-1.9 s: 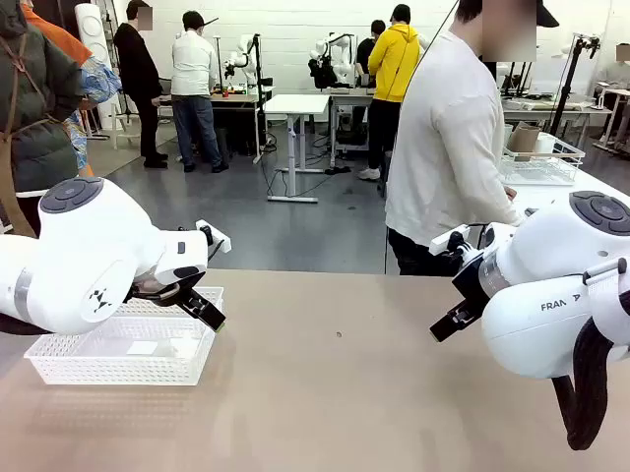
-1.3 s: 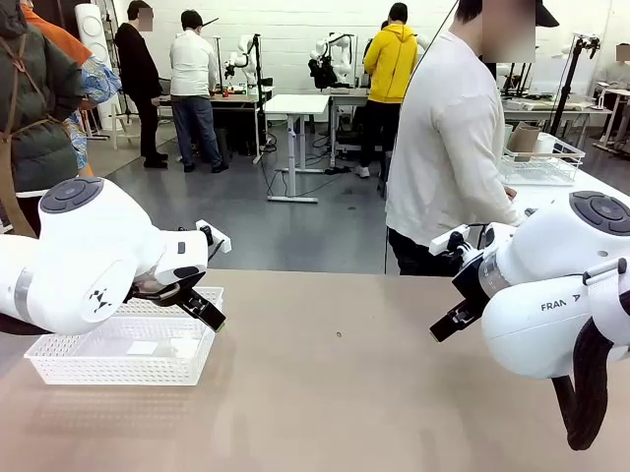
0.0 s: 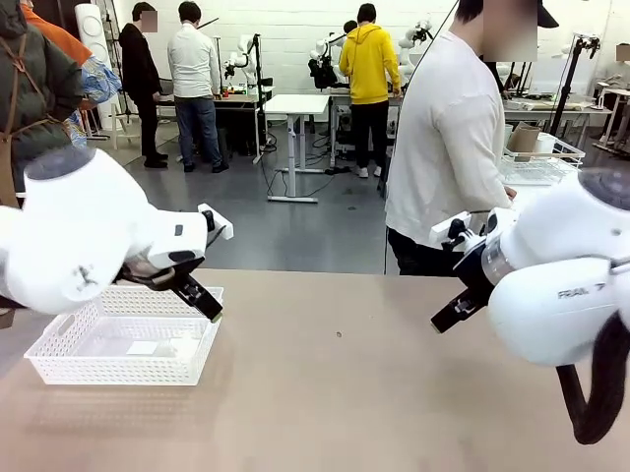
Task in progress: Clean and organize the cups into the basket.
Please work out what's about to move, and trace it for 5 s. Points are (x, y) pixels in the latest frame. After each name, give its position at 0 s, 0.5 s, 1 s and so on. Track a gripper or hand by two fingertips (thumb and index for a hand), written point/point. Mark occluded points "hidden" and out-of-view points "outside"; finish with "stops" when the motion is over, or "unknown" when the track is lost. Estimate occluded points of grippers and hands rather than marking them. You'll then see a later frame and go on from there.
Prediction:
blue towel: hidden hidden hidden hidden (553, 104) (544, 113) (538, 120) (542, 121) (544, 140) (537, 149) (534, 159)
hand on the left: outside outside outside outside (555, 122)/(563, 116) (542, 120)/(550, 114) (533, 119)/(540, 113) (538, 116)/(544, 111) (536, 133)/(542, 130) (526, 138)/(530, 135) (532, 139)/(538, 135)
hand on the right: (511, 198)/(517, 194) outside outside outside (547, 85)/(562, 74) outside outside (520, 113)/(527, 107) (534, 125)/(546, 121) (522, 130)/(533, 128) (527, 133)/(537, 131)
robot's left gripper: (217, 318)/(188, 294) (162, 289)/(136, 251) (154, 281)/(127, 241) (152, 241)/(134, 233) (95, 220)/(99, 256) (15, 207)/(13, 253) outside outside outside stops
robot's right gripper: (471, 306)/(436, 328) (517, 273)/(473, 307) (539, 268)/(491, 304) (553, 245)/(530, 247) outside outside outside outside stops

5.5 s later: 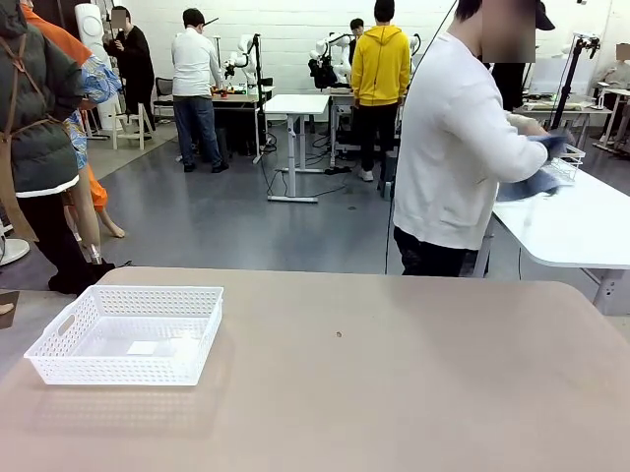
green cup: (524, 133) (526, 133) (537, 123) (543, 126) (548, 135) (551, 142) (552, 146) (553, 149) (554, 152) (539, 236) (507, 342)
blue towel: (533, 169) (535, 165) (566, 130) (555, 141) (548, 152) (540, 162) (545, 179) (558, 201) (572, 222) stops
hand on the left: (543, 140)/(551, 136) (547, 135)/(556, 130) (554, 122)/(569, 115) (545, 132)/(561, 126) (544, 142)/(560, 136) (540, 153)/(556, 148) (545, 167)/(557, 167) (557, 184)/(564, 190) (570, 201)/(571, 212) (538, 252)/(533, 266) (487, 342)/(486, 377)
hand on the right: (537, 135)/(547, 134) (535, 133)/(545, 130) (541, 113)/(558, 102) outside (544, 128)/(556, 118) (541, 133)/(555, 122) (539, 138)/(553, 125) (538, 142)/(551, 126) (537, 146)/(549, 128) (577, 194)/(592, 192) (574, 192)/(593, 190)

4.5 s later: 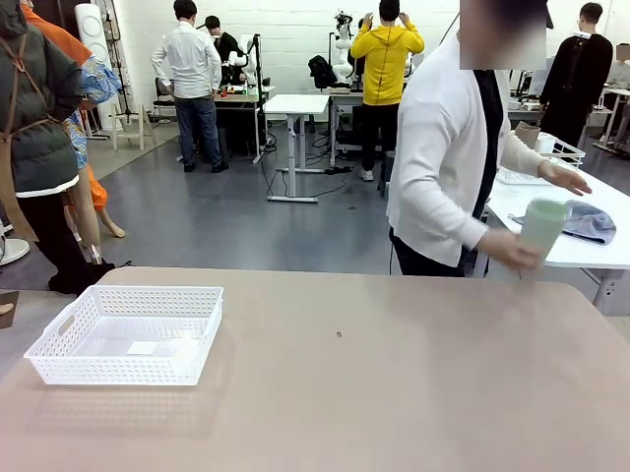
green cup: (539, 236) (507, 342) stops
blue towel: (572, 222) (572, 222) (572, 222) (572, 222) (571, 207) (548, 146) (553, 138) (557, 131) (548, 151) (539, 171) (531, 174)
hand on the left: (538, 252)/(533, 266) (487, 342)/(486, 377) (482, 317)/(466, 344) (536, 240)/(534, 254) (567, 195)/(568, 201) (571, 132)/(580, 125) (562, 131)/(571, 124) (553, 130)/(562, 124) (553, 142)/(561, 137) (553, 154)/(560, 149) (538, 147)/(542, 143)
hand on the right: (577, 194)/(592, 192) (574, 192)/(593, 190) (564, 197)/(582, 195) outside outside (532, 126)/(542, 116) outside outside outside (539, 143)/(552, 137) (527, 137)/(537, 136)
robot's left gripper: outside outside outside outside (1, 246)/outside (43, 276)/outside (42, 282)/outside (39, 288)/outside (48, 303)/outside stops
robot's right gripper: outside outside outside outside outside outside outside outside (616, 338)/outside (573, 344)/(593, 370) (548, 334)/(568, 360)

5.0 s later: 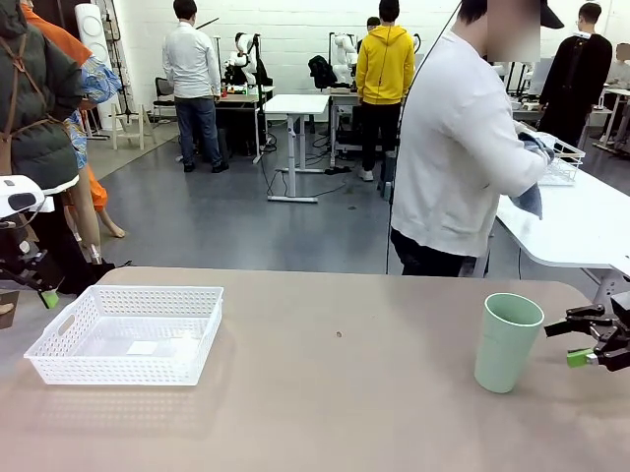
green cup: (507, 342) (507, 342) (507, 342) (504, 342) (503, 342) (501, 341) (493, 335) stops
blue towel: (531, 174) (533, 169) (533, 175) (530, 177) (534, 171) (536, 191) (533, 184) (544, 166) (558, 160) (555, 160) (553, 159)
hand on the left: (538, 147)/(542, 143) (541, 147)/(547, 143) (543, 147)/(549, 143) (543, 149)/(549, 145) (541, 150)/(547, 146) (548, 159)/(555, 155) (544, 153)/(551, 149) (547, 144)/(559, 139) (554, 145)/(570, 139) (553, 150)/(570, 144) (552, 150)/(569, 144)
hand on the right: (527, 137)/(537, 136) (528, 135)/(539, 134) (528, 135)/(539, 135) (525, 138)/(535, 137) (524, 143)/(534, 142) (538, 151)/(550, 150) (529, 146)/(540, 145) (524, 137)/(536, 130) (538, 132)/(555, 118) (536, 137)/(553, 125) (535, 135)/(553, 119)
robot's left gripper: (50, 304)/outside (50, 304)/outside (45, 309)/outside (40, 316)/outside (42, 321)/outside (45, 323)/outside (44, 330)/outside (57, 351)/(6, 348) (64, 354)/(14, 351) (67, 356)/(17, 354) (59, 359)/(25, 359)
robot's right gripper: (548, 334)/(568, 360) (549, 335)/(569, 362) (527, 319)/(540, 353) (510, 326)/(524, 359) (508, 336)/(528, 369) (491, 336)/(509, 369) (470, 336)/(487, 368) (473, 336)/(489, 367) (474, 336)/(490, 367) (474, 336)/(490, 367) (473, 339)/(486, 364)

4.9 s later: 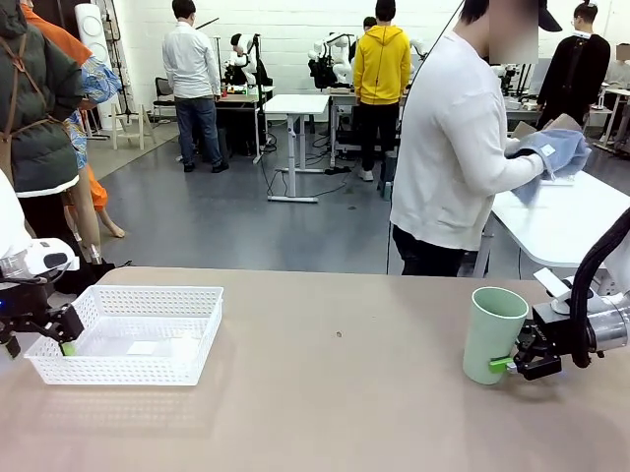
white plastic basket: (128, 336) (128, 336) (130, 336) (131, 335) (138, 330) (185, 328) (233, 327) (276, 329) (295, 331) (310, 333) (310, 333)
green cup: (493, 335) (491, 333) (491, 333) (491, 333) (494, 326) (519, 257) (540, 208) (553, 193) (553, 194) (544, 192) (411, 213)
blue towel: (552, 159) (554, 160) (558, 165) (563, 166) (561, 163) (570, 161) (578, 160) (578, 163) (563, 168) (556, 163) (551, 172)
brown cup: (555, 136) (554, 136) (558, 139) (570, 147) (573, 147) (570, 145) (569, 144) (568, 143) (567, 143) hidden hidden
hand on the left: (552, 150)/(569, 145) (553, 147)/(570, 141) (560, 147)/(576, 142) (564, 153)/(581, 148) (564, 156)/(581, 151) (565, 154)/(581, 150) (565, 153)/(582, 148) outside outside outside outside
hand on the right: (534, 136)/(552, 120) (538, 134)/(555, 116) (543, 135)/(562, 119) (557, 140)/(577, 129) (557, 141)/(576, 132) (556, 139)/(576, 129) (555, 137)/(576, 127) (555, 136)/(576, 127) (552, 137)/(572, 127) outside outside
robot's left gripper: (65, 357)/(18, 357) (59, 359)/(26, 359) (47, 359)/(39, 359) (45, 358)/(42, 359) (51, 356)/(48, 356) (99, 342)/(96, 342) (154, 338)/(151, 337) (200, 338)/(197, 337) (232, 342)/(229, 341) stops
robot's right gripper: (474, 336)/(490, 367) (473, 349)/(476, 357) (473, 344)/(482, 361) (473, 343)/(483, 362) (475, 335)/(488, 361) (492, 274)/(502, 292) (530, 210)/(539, 224) (530, 211)/(539, 225) (529, 211)/(538, 225) (521, 210)/(531, 224) (405, 215)/(405, 230)

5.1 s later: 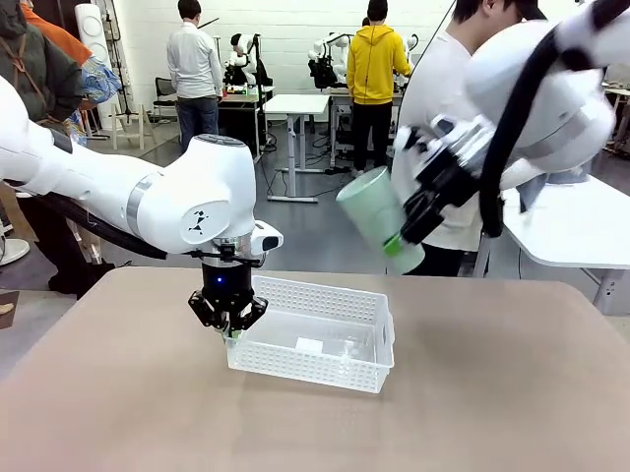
green cup: (380, 219) (364, 272) (349, 285) (344, 299) (341, 315) (346, 315) (347, 316) (346, 317) (346, 318) (343, 325) (338, 345)
blue towel: (548, 177) (537, 180) (537, 187) (532, 194) (529, 194) (534, 193) (533, 193) (523, 194) (532, 193) (531, 194) (526, 196)
robot's right gripper: (392, 231)/(391, 246) (376, 283)/(377, 301) (362, 293)/(365, 313) (356, 306)/(358, 325) (355, 321)/(357, 340) (362, 316)/(364, 334) (363, 325)/(365, 342) (362, 324)/(364, 341) (362, 324)/(364, 341) (359, 333)/(361, 350) (345, 345)/(348, 362)

